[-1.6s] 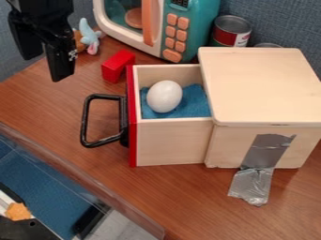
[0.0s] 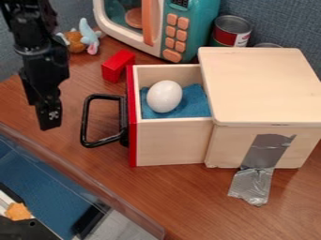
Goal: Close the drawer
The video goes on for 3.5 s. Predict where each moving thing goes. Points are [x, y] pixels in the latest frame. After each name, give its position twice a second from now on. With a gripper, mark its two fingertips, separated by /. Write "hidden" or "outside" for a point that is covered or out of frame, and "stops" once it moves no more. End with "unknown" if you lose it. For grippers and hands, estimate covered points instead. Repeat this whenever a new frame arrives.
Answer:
red-fronted wooden drawer: [168, 114] [168, 114] [176, 114] [196, 113] [218, 113] [232, 112] [242, 112] [243, 112]
black robot gripper: [51, 128]/[36, 104] [62, 136]/[49, 112] [76, 144]/[64, 119] [97, 149]/[84, 124] [119, 142]/[105, 118] [136, 132]/[121, 110] [147, 133]/[131, 110] [146, 136]/[130, 114]

